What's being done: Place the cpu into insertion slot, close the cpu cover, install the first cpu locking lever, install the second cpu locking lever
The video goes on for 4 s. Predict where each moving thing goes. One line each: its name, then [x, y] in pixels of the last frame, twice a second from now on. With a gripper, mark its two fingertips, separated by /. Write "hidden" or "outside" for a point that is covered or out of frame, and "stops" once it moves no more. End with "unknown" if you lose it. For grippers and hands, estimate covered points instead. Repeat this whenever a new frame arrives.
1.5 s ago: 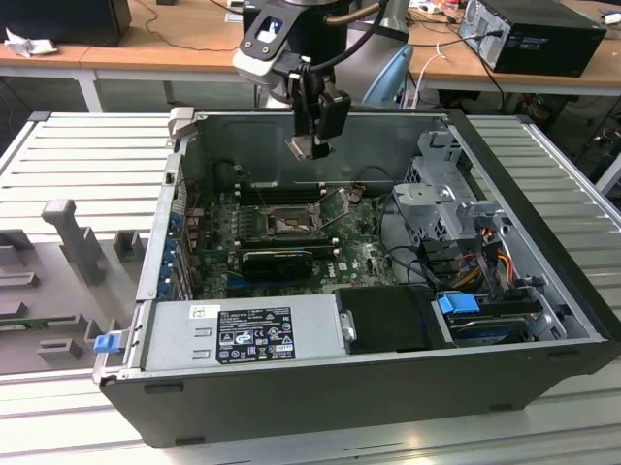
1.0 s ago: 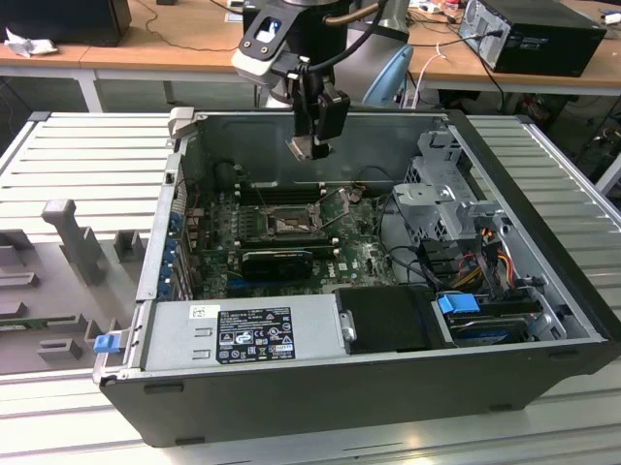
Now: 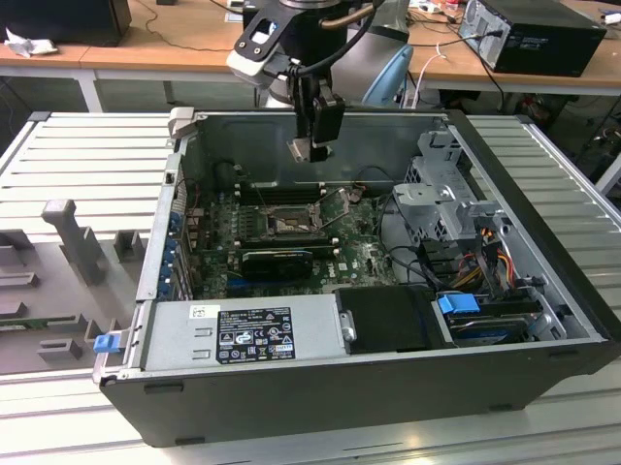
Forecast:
silver CPU chip: [310, 148] [310, 149] [310, 150] [310, 150] [310, 151] [310, 152] [310, 157] [309, 163] [307, 170]
gripper: [317, 163]/[307, 144] [317, 164]/[307, 144] [316, 165]/[308, 145] [316, 166]/[308, 146] [316, 166]/[308, 146] [315, 167]/[309, 146] [314, 171]/[308, 151] [313, 178]/[307, 157] [312, 184]/[307, 164]

